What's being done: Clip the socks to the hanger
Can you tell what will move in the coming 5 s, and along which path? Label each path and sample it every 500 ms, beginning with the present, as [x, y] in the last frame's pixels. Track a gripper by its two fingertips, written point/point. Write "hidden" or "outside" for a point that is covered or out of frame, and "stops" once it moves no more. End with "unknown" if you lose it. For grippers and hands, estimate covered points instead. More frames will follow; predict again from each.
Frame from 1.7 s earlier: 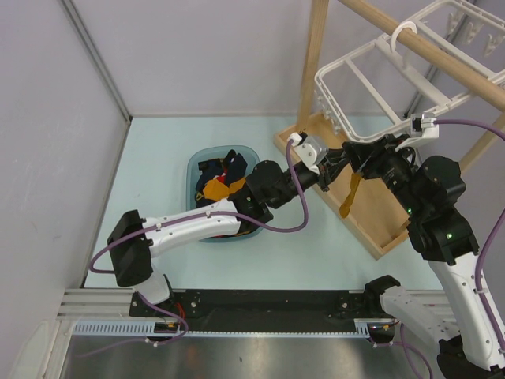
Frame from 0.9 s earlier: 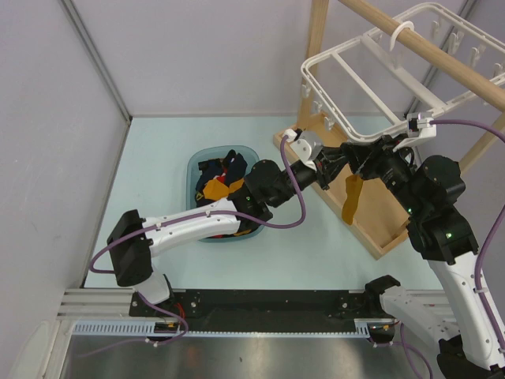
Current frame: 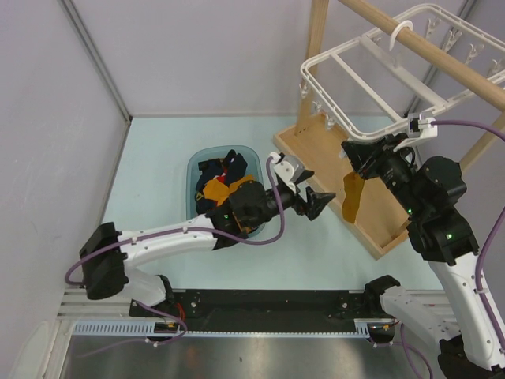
robot's left gripper: [313, 172]/[333, 191] [232, 169]/[257, 170] [228, 175]/[244, 176] [233, 182]/[246, 185] [238, 188]/[249, 192] [236, 187]/[250, 192] [233, 188]/[245, 192] [235, 191]/[243, 195] [242, 192]/[243, 192] [243, 166]/[243, 166] [219, 192]/[219, 192]

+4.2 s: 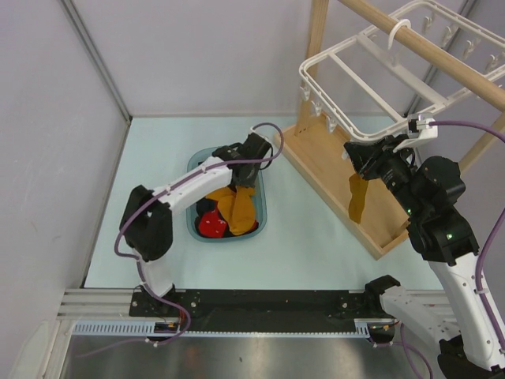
orange sock with striped cuff: [238, 198] [232, 198] [227, 197] [222, 205] [222, 211] [227, 214] [229, 215] [229, 215] [231, 212] [256, 197] [301, 189]
robot's left gripper: [243, 182]/[243, 182] [238, 165]/[238, 165] [205, 196]/[205, 196] [196, 201]/[197, 201] [210, 190]/[224, 196] [241, 200]/[247, 211] [247, 206]/[251, 218] [246, 208]/[247, 213] [252, 192]/[252, 192] [278, 166]/[278, 166] [317, 160]/[317, 160]

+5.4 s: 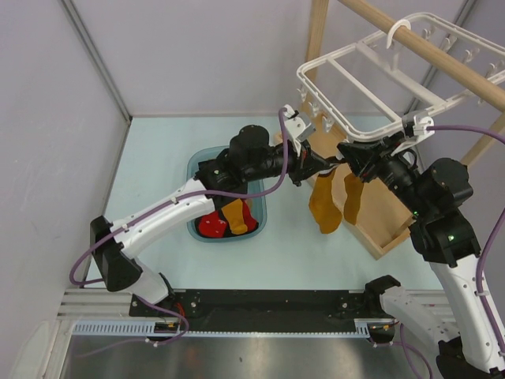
orange sock with striped cuff: [325, 197] [318, 188] [317, 187] [317, 189] [317, 190] [318, 191] [319, 194] [316, 188] [314, 190] stops

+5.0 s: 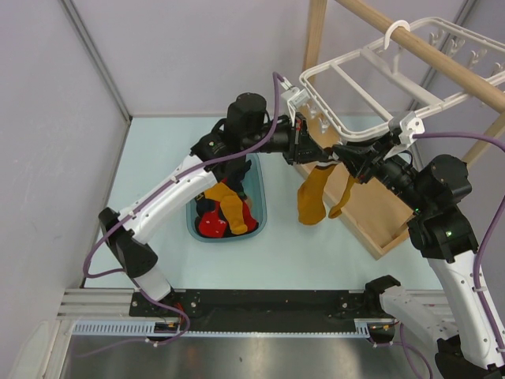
white clip hanger: [406, 79] [406, 79] [405, 79] [404, 79] [403, 80] [403, 80] [403, 80] [404, 80] [405, 79] [403, 80] [379, 70]
orange sock with striped cuff: [314, 192] [312, 190] [313, 192] [313, 190] [312, 189] [311, 189] [310, 189] [312, 189] [312, 190] [312, 192] [326, 191]
robot's right gripper: [335, 145]/[339, 142] [335, 145]/[339, 142] [334, 146]/[338, 142] [334, 146]/[338, 143] [335, 147]/[339, 143] [336, 147]/[340, 144] [336, 147]/[340, 143] [335, 146]/[339, 143] [334, 145]/[338, 141] [332, 147]/[335, 143] [322, 166]/[343, 144]

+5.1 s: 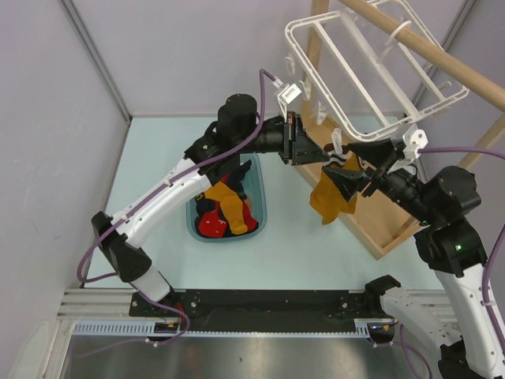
orange sock with striped cuff: [350, 181] [383, 185] [383, 184] [386, 183] [398, 185] [407, 186] [402, 183] [406, 189] [402, 184] stops
orange sock with striped cuff: [328, 190] [364, 190] [359, 193] [364, 191] [380, 191] [385, 192] [375, 187] [383, 192] [374, 188] [382, 191] [379, 189]
robot's left gripper: [325, 154]/[329, 156] [303, 143]/[314, 156] [317, 131]/[330, 143] [324, 135]/[335, 150] [344, 148]/[354, 168] [350, 153]/[361, 173] [353, 145]/[366, 162] [356, 134]/[372, 150] [359, 137]/[368, 144] [364, 142]/[365, 142] [365, 142]/[366, 142]
robot's right gripper: [325, 166]/[347, 144] [339, 159]/[365, 145] [352, 150]/[380, 143] [353, 143]/[381, 140] [357, 140]/[384, 137] [350, 140]/[376, 135] [348, 138]/[372, 133] [347, 138]/[370, 133] [346, 138]/[370, 133] [351, 136]/[374, 133] [365, 133]/[379, 135]

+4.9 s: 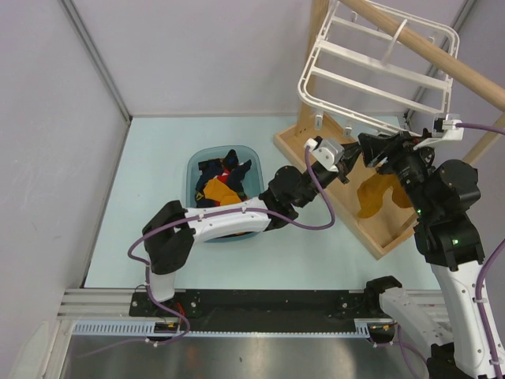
orange sock with striped cuff: [406, 183] [403, 186] [403, 186] [401, 187] [399, 188] [397, 187] [399, 187] [400, 188] [399, 189] [395, 187] [402, 185]
robot's left gripper: [365, 142]/[366, 143] [363, 143]/[364, 144] [361, 149]/[366, 159] [353, 144]/[361, 164] [362, 130]/[369, 151] [365, 140]/[366, 144] [364, 142]/[367, 145] [357, 141]/[361, 144] [358, 142]/[362, 146] [357, 144]/[361, 147] [346, 149]/[360, 169]
robot's right gripper: [362, 133]/[379, 134] [371, 134]/[377, 135] [369, 137]/[373, 136] [364, 140]/[368, 138] [361, 139]/[365, 137] [356, 142]/[371, 136] [372, 137]/[389, 140] [373, 136]/[387, 143] [367, 135]/[378, 143] [372, 138]/[373, 139] [374, 137]/[374, 137]

